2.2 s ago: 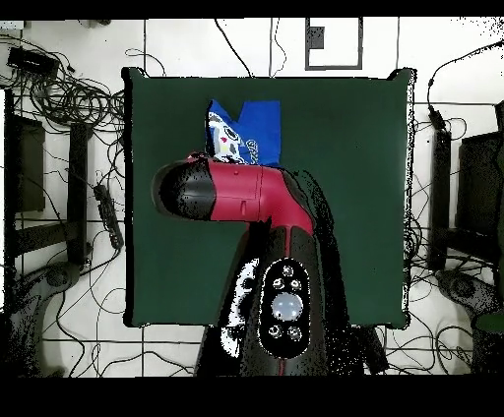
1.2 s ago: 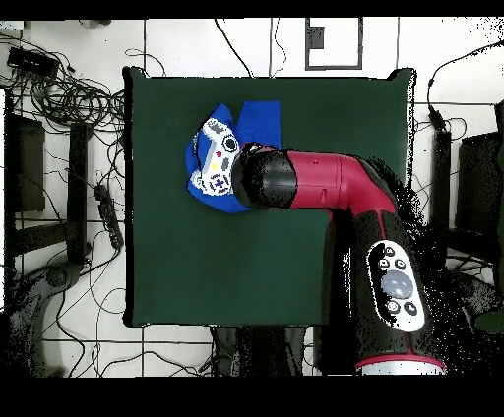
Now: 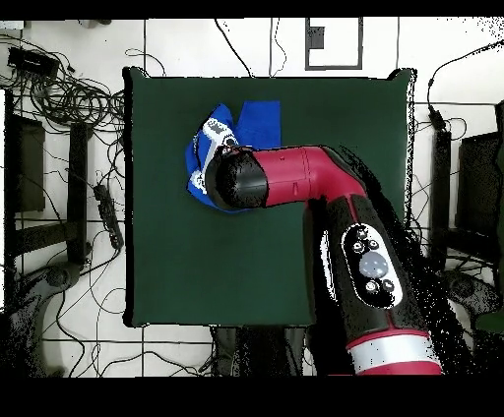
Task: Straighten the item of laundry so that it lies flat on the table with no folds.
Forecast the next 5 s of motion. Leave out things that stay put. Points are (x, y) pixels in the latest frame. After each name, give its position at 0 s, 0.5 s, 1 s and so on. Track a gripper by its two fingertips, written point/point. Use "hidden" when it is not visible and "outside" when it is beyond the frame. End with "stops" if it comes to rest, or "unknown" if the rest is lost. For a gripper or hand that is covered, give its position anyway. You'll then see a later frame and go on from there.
gripper: (238, 153)/(256, 157) (238, 152)/(256, 155) (242, 150)/(260, 152) (247, 164)/(263, 165) (246, 185)/(261, 185) (249, 192)/(264, 192) stops

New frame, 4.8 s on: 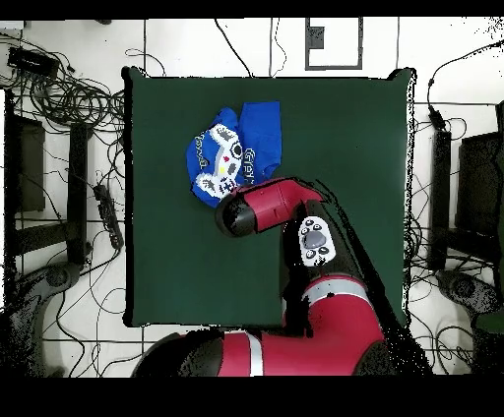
blue printed T-shirt: (236, 158) (236, 158) (237, 157) (238, 157) (237, 157) (257, 162) (318, 184) (364, 211) (369, 223) stops
gripper: (250, 190)/(265, 190) (251, 189)/(265, 189) (257, 187)/(258, 187) (259, 186)/(259, 186) (259, 187)/(259, 187) (285, 182)/(285, 182) (357, 206)/(357, 206) (404, 247)/(404, 247) (396, 244)/(410, 255) (386, 237)/(399, 247) (375, 230)/(389, 239)

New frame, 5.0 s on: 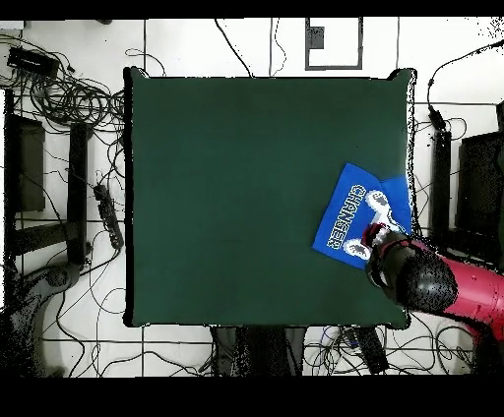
gripper: (372, 229)/(386, 238) (346, 221)/(361, 228) (318, 217)/(334, 223) (299, 219)/(314, 225) (290, 222)/(303, 227) (300, 228)/(313, 234) (325, 224)/(338, 230) (325, 224)/(338, 230) (307, 226)/(321, 231) (298, 224)/(312, 229) (300, 231)/(313, 236)

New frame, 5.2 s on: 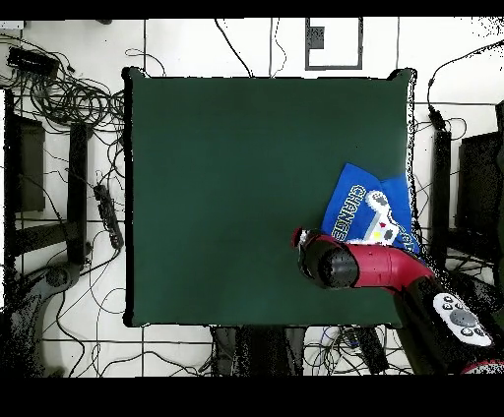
gripper: (301, 232)/(314, 237) (309, 236)/(322, 241) (310, 237)/(324, 242) (309, 237)/(322, 242) (319, 240)/(319, 240) (319, 240)/(319, 240) (313, 237)/(320, 240) (310, 236)/(323, 241) (311, 236)/(324, 241) (317, 235)/(330, 240) (329, 240)/(329, 240)

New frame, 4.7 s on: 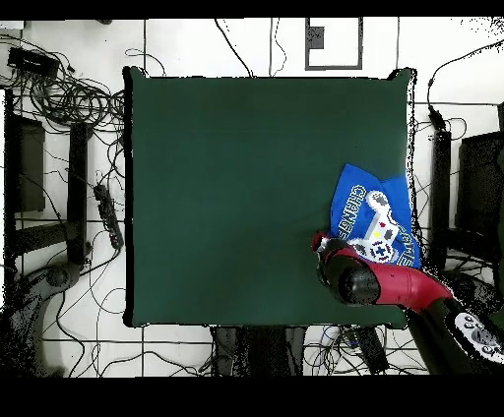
blue printed T-shirt: (373, 222) (373, 222) (372, 222) (363, 221) (342, 222) (319, 225) (303, 228) (291, 230) (283, 232) (277, 233) (276, 234)
gripper: (318, 234)/(330, 240) (329, 240)/(329, 240) (328, 240)/(328, 240) (313, 236)/(313, 236) (280, 230)/(280, 230) (246, 235)/(246, 235) (226, 241)/(226, 241) (212, 242)/(212, 242) (204, 248)/(204, 248) (196, 258)/(200, 259) (202, 254)/(216, 261)

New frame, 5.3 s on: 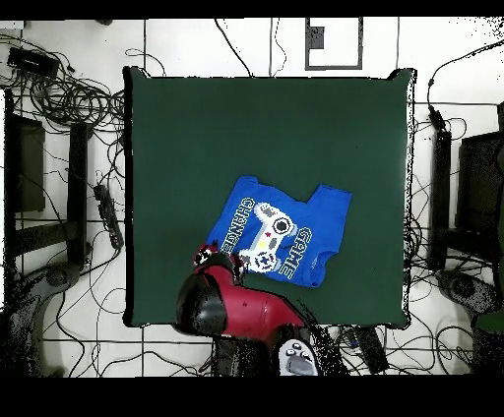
gripper: (220, 243)/(234, 250) (252, 216)/(265, 225) (261, 193)/(274, 202) (258, 194)/(272, 202) (259, 189)/(273, 198) (259, 177)/(273, 185) (244, 173)/(259, 180) (231, 177)/(245, 183) (238, 185)/(251, 191) (241, 183)/(252, 187) (247, 184)/(247, 184)

